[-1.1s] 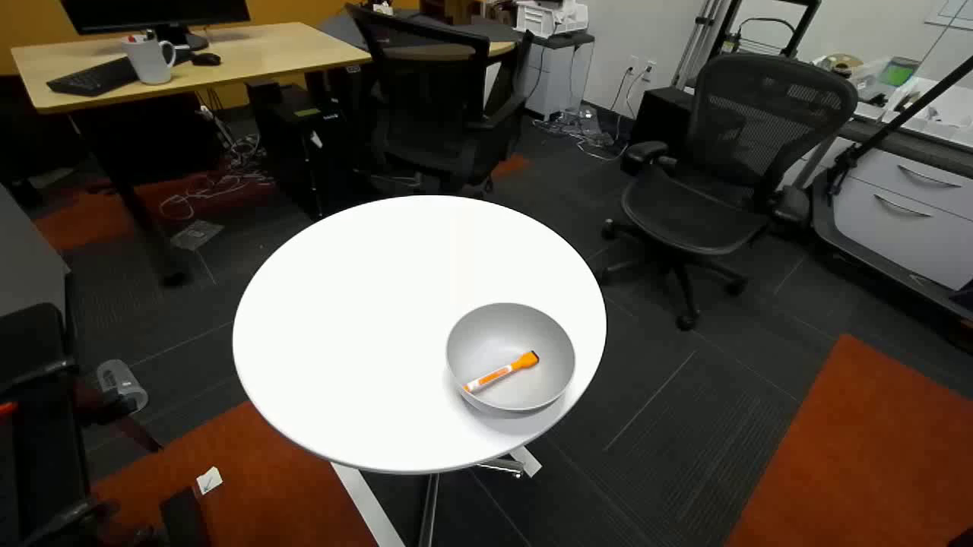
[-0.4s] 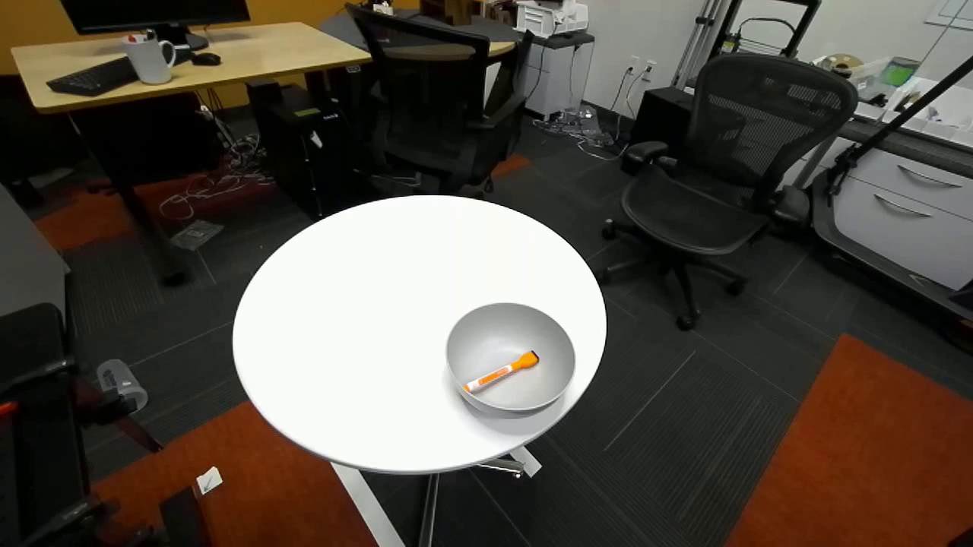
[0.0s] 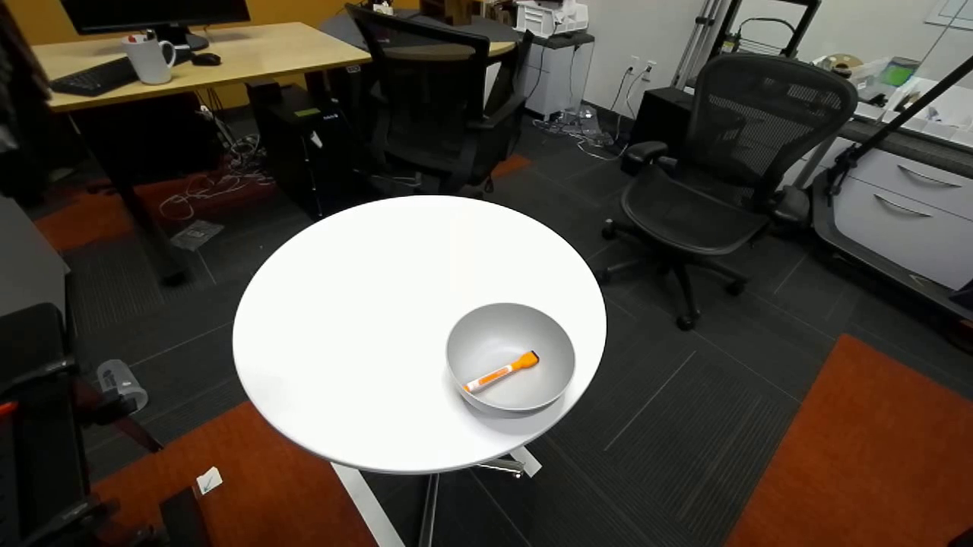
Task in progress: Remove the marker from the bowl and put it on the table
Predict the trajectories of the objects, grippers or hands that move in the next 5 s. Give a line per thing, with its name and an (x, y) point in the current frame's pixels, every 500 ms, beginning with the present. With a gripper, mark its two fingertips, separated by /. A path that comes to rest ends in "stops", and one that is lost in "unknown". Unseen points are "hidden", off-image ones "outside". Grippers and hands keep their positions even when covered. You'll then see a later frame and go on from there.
gripper: (45, 186)/(65, 156) (301, 201)/(283, 163) (432, 261)/(399, 219) (492, 295)/(452, 254) (505, 317)/(464, 276) (503, 326)/(462, 284) (506, 329)/(466, 287) (529, 349)/(488, 307) (533, 367)/(494, 325) (529, 378)/(492, 336) (519, 387)/(487, 347)

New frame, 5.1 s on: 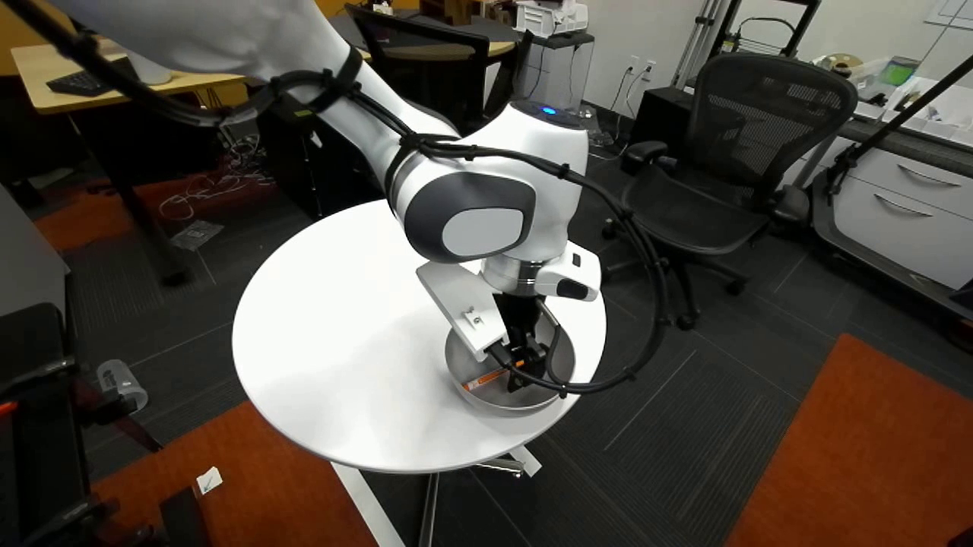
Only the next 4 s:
orange and white marker: (502, 372) (499, 369) (503, 365) (468, 327) (433, 288) (397, 268) (360, 284) (365, 310) (385, 345)
gripper: (515, 387)/(488, 353) (503, 376)/(496, 367) (509, 370)/(505, 364) (505, 333)/(501, 327) (462, 285)/(458, 280) (394, 270)/(390, 266) (356, 286)/(352, 281) (370, 318)/(367, 313) (394, 331)/(383, 316)

